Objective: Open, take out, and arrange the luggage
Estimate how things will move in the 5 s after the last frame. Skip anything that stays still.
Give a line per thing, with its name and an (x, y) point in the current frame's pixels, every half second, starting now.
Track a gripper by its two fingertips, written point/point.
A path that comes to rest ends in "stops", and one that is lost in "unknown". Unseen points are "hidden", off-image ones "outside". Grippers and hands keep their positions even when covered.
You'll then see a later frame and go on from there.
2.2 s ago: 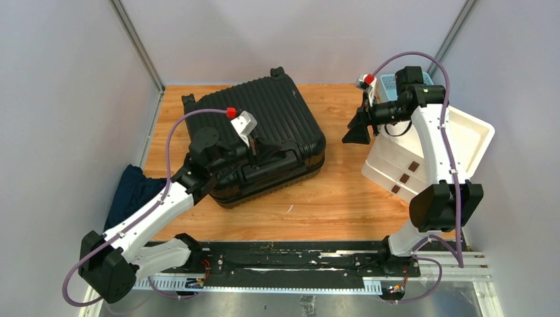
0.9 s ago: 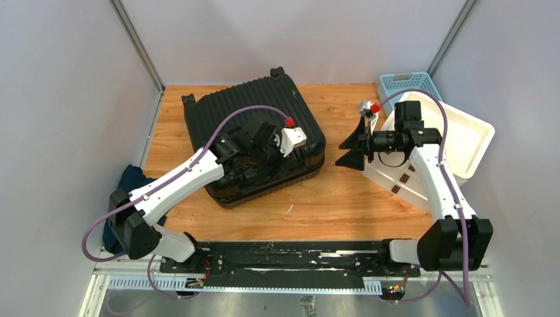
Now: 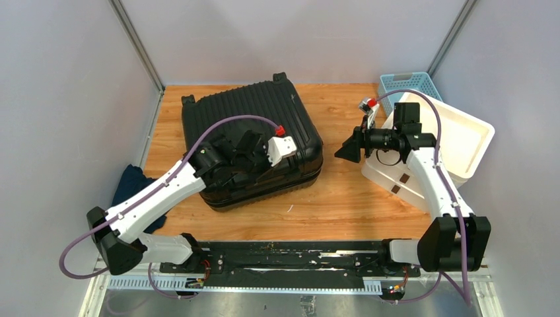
black ribbed suitcase: (252, 141) (251, 142) (251, 142) (251, 142) (250, 144) (249, 147) (240, 147) (228, 146) (227, 146) (227, 146) (229, 139)
robot's left gripper: (270, 169)/(271, 171) (265, 151)/(265, 151) (274, 160)/(279, 173) (276, 172)/(279, 180) (271, 170)/(273, 176) (269, 173)/(271, 179) (262, 154)/(273, 174) (246, 160)/(262, 183) (246, 172)/(261, 196) (237, 197)/(256, 216) (240, 199)/(262, 218)
robot's right gripper: (334, 154)/(341, 145) (327, 151)/(328, 150) (323, 155)/(324, 155) (322, 156)/(324, 155) (322, 157)/(325, 157) (309, 161)/(310, 161) (302, 164)/(302, 164) (290, 151)/(290, 152) (288, 149)/(289, 150) (296, 154)/(296, 153) (300, 156)/(300, 155)

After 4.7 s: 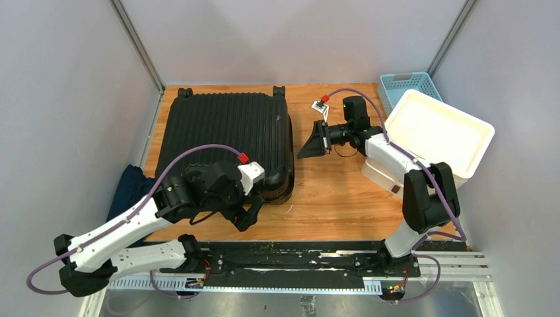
black ribbed suitcase: (227, 146) (230, 135) (233, 126) stops
robot's left gripper: (237, 200)/(256, 219) (244, 194)/(267, 211) (258, 161)/(282, 176) (258, 159)/(275, 181) (241, 170)/(250, 189) (240, 168)/(248, 188) (243, 173)/(244, 174) (247, 163)/(247, 163) (252, 171)/(255, 181) (245, 168)/(251, 188) (247, 172)/(247, 173)
robot's right gripper: (297, 156)/(297, 155) (301, 155)/(301, 154) (314, 148)/(314, 146) (315, 150)/(315, 148) (315, 149)/(315, 147) (315, 149)/(315, 147) (316, 149)/(316, 148) (316, 147)/(317, 145) (312, 148)/(313, 147) stops

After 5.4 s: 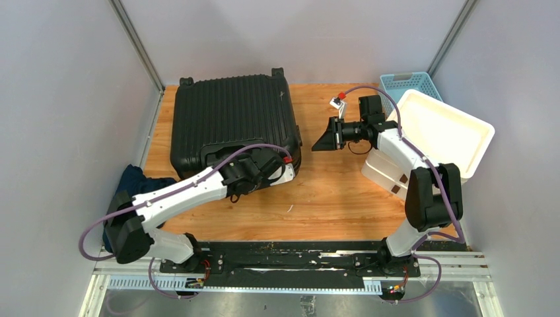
black ribbed suitcase: (235, 128) (235, 132) (235, 133) (230, 131) (225, 124) (221, 114) (222, 115) (226, 120) (232, 120) (251, 119) (269, 118)
robot's left gripper: (248, 176)/(248, 177) (247, 177)/(248, 178) (248, 178)/(248, 179) (246, 169)/(250, 180) (228, 146)/(250, 170) (236, 164)/(259, 183) (226, 145)/(250, 166) (169, 132)/(200, 132) (151, 134)/(158, 127) (181, 147)/(184, 143) (242, 161)/(247, 159)
robot's right gripper: (311, 149)/(313, 148) (303, 150)/(305, 151) (292, 155)/(293, 156) (281, 147)/(281, 149) (274, 131)/(274, 133) (266, 120)/(266, 122) (268, 128)/(269, 130) (293, 135)/(295, 137) (309, 140)/(313, 137) (313, 142)/(316, 139) (315, 144)/(317, 139)

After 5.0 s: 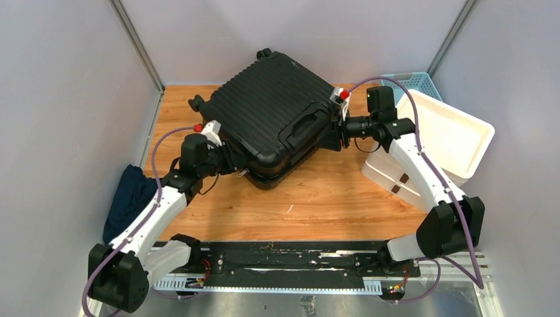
robot's left gripper: (243, 161)/(248, 159) (234, 169)/(250, 172) (229, 178)/(240, 173) (239, 170)/(240, 164) (248, 170)/(246, 165) (243, 163)/(243, 163) (243, 159)/(243, 156) (228, 166)/(245, 168) (235, 165)/(252, 171) (246, 165)/(259, 174) (255, 174)/(257, 176)
robot's right gripper: (315, 144)/(317, 139) (314, 150)/(314, 140) (314, 160)/(313, 149) (313, 161)/(313, 151) (313, 161)/(313, 151) (313, 161)/(313, 151) (314, 163)/(314, 153) stops

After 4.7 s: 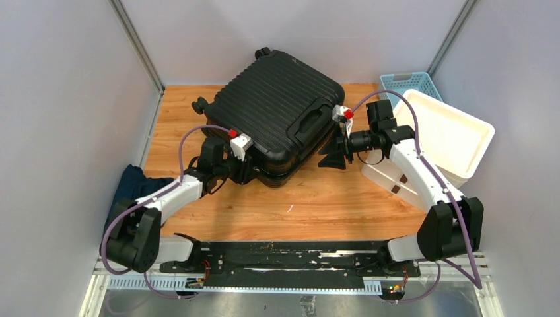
robot's left gripper: (252, 171)/(257, 175) (253, 170)/(258, 173) (252, 168)/(260, 173) (247, 168)/(259, 172) (239, 166)/(255, 169) (244, 162)/(258, 161) (256, 164)/(261, 163) (256, 164)/(263, 167) (258, 157)/(265, 161) (264, 169)/(269, 171) (259, 166)/(268, 169)

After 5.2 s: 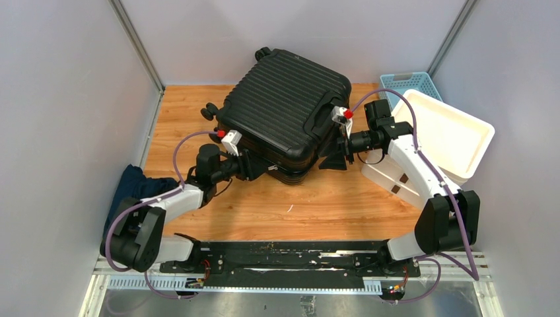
robot's left gripper: (259, 166)/(268, 168) (269, 166)/(275, 168) (273, 167)/(277, 168) (276, 167)/(276, 167) (271, 170)/(271, 170) (268, 169)/(268, 169) (261, 168)/(261, 168) (225, 153)/(225, 153) (239, 153)/(255, 159) (253, 163)/(269, 178) (262, 159)/(273, 171)
robot's right gripper: (318, 166)/(318, 156) (319, 167)/(318, 157) (319, 167)/(318, 157) (319, 166)/(318, 156) (322, 128)/(333, 123) (325, 113)/(338, 113) (327, 114)/(339, 113) stops

